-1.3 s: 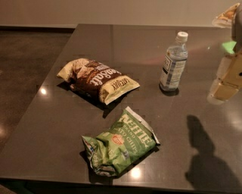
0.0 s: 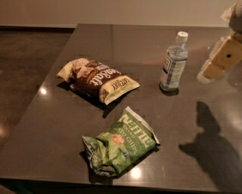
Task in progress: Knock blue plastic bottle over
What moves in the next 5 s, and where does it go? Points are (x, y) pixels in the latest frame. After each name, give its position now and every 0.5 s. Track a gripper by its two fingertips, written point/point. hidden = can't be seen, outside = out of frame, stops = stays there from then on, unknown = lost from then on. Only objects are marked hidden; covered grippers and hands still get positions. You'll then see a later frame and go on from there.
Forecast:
clear plastic bottle with blue label: (174, 63) (174, 63) (174, 63) (174, 63) (174, 63) (174, 62) (176, 58) (178, 50) (182, 54) (187, 65) (185, 72)
robot gripper: (200, 80)/(222, 17) (191, 79)/(216, 25) (182, 78)/(210, 33) (170, 76)/(198, 40) (164, 75)/(192, 43) (165, 68)/(176, 54) (167, 62)/(173, 53) (169, 55)/(174, 46) (173, 59)/(178, 50) (179, 70)/(182, 60) (177, 78)/(181, 68)

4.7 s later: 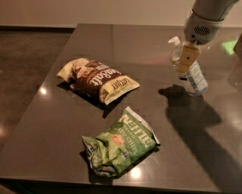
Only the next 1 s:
clear plastic bottle with blue label: (188, 68) (183, 74) (179, 77)
robot gripper: (181, 74)/(184, 63) (175, 79)/(179, 69) (170, 83)/(174, 73)

